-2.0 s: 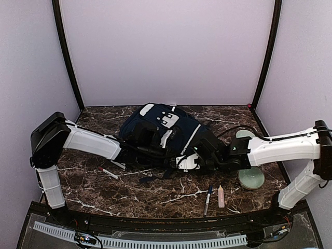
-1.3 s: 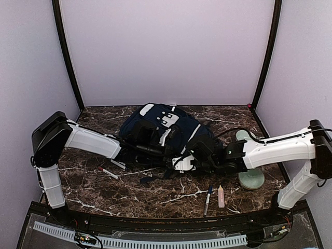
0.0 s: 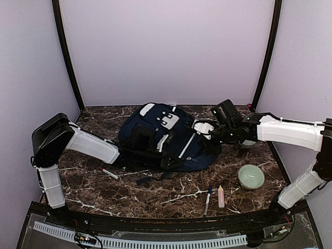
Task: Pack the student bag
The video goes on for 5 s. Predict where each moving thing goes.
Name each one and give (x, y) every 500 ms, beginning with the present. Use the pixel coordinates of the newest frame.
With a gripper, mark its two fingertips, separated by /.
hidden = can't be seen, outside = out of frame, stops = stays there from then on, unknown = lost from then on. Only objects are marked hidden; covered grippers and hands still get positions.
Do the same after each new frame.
robot's left gripper: (181, 163)/(181, 163) (181, 163)/(181, 163) (181, 163)/(181, 163) (181, 163)/(181, 163) (180, 163)/(180, 163) (171, 165)/(171, 165) (158, 165)/(160, 167) (181, 158)/(188, 165) (191, 163)/(196, 171) stops
robot's right gripper: (198, 144)/(198, 143) (192, 161)/(194, 155) (191, 163)/(194, 157) (191, 159)/(191, 159) (196, 157)/(196, 157) (201, 157)/(201, 157) (204, 159)/(204, 159) (207, 163)/(207, 163) (209, 165)/(210, 163) (210, 167)/(211, 165) (213, 164)/(213, 164)

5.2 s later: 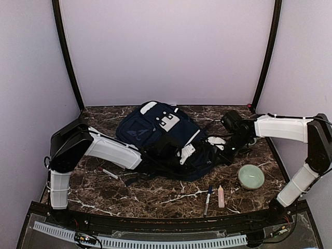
navy blue backpack: (162, 142) (160, 143) (159, 147) stops
robot's left gripper: (193, 167)/(193, 169) (186, 171)/(186, 172) (173, 182)/(174, 182) (175, 175)/(180, 185) (194, 157)/(202, 167) (195, 161)/(197, 162) (195, 163)/(196, 164) (194, 164)/(195, 166) stops
robot's right gripper: (215, 163)/(215, 163) (216, 158)/(216, 158) (213, 157)/(213, 157) (213, 154)/(213, 154) (213, 155)/(213, 155) (214, 155)/(214, 155) (210, 150)/(210, 150) (206, 140)/(206, 140) (203, 138)/(203, 137) stops

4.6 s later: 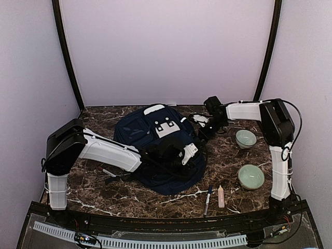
navy blue backpack: (160, 148) (160, 148) (161, 148) (161, 148) (161, 148) (164, 146) (170, 143) stops
robot's left gripper: (193, 166)/(194, 167) (193, 164)/(196, 169) (184, 152)/(192, 162) (147, 146)/(158, 155) (127, 159)/(138, 164) (124, 156)/(135, 159) (135, 145)/(145, 148) (131, 141)/(144, 143) (139, 144)/(149, 147) (142, 146)/(151, 149) (142, 147)/(151, 150)
robot's right gripper: (200, 137)/(200, 137) (206, 135)/(207, 133) (211, 131)/(213, 127) (200, 135)/(202, 130) (189, 156)/(190, 150) (187, 160)/(189, 155) (189, 160)/(191, 154) (200, 160)/(201, 152) (209, 193)/(205, 182) (209, 200)/(204, 189) (207, 199)/(202, 190)

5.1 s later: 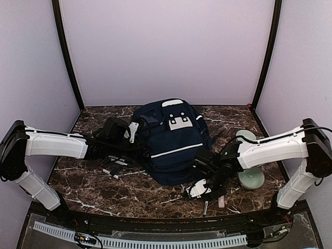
white pen with blue cap: (207, 200) (207, 200) (199, 198) (193, 196) (195, 192) (200, 181) (214, 162) (217, 158) (217, 158) (217, 158) (215, 155)
robot's left gripper: (142, 147)/(151, 150) (142, 147)/(151, 150) (142, 148)/(151, 151) (142, 149)/(152, 152) (143, 149)/(152, 153) (154, 144)/(163, 149) (177, 157)/(183, 168) (174, 155)/(179, 167) (169, 155)/(173, 167) (171, 151)/(173, 159) (175, 139)/(175, 141)
robot's right gripper: (207, 200)/(203, 190) (212, 203)/(206, 194) (201, 198)/(199, 192) (198, 195)/(197, 194) (195, 195)/(194, 194) (203, 179)/(202, 178) (218, 161)/(218, 160) stops

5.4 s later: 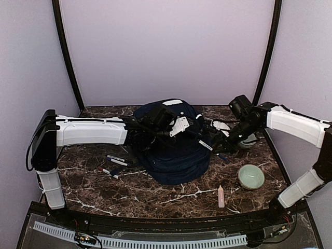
navy blue backpack: (171, 141) (168, 143) (166, 143) (165, 143) (164, 143) (162, 139) stops
white pen with blue cap: (213, 150) (186, 136) (183, 147) (177, 149) (171, 150) hidden hidden hidden hidden (162, 129) (162, 130)
robot's left gripper: (172, 130)/(173, 131) (164, 123)/(165, 123) (162, 121)/(163, 122) (162, 122)/(162, 122) (158, 118)/(159, 119) stops
robot's right gripper: (213, 151)/(213, 151) (189, 138)/(189, 137) (187, 148)/(186, 146) (181, 150)/(181, 148) (174, 142)/(173, 141) (170, 137)/(169, 136) (163, 129)/(163, 127) (165, 128)/(164, 125) (165, 132)/(165, 123) (186, 154)/(185, 144) (222, 184)/(218, 174)

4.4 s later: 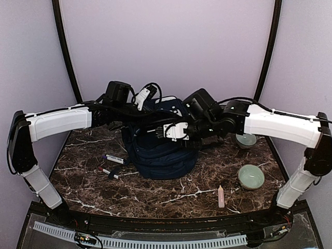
small pink bottle: (221, 197) (221, 197) (221, 197) (221, 197) (214, 194) (212, 192) (213, 192) (213, 192) (198, 176) (189, 165) hidden
robot's right gripper: (176, 144)/(176, 133) (219, 179)/(215, 170) (229, 196)/(223, 187) (227, 198)/(218, 186) (209, 197)/(204, 186) (211, 197)/(208, 187) (214, 194)/(212, 186) (215, 196)/(214, 189) (211, 191)/(210, 187) (181, 152)/(180, 147) (171, 142)/(170, 138)

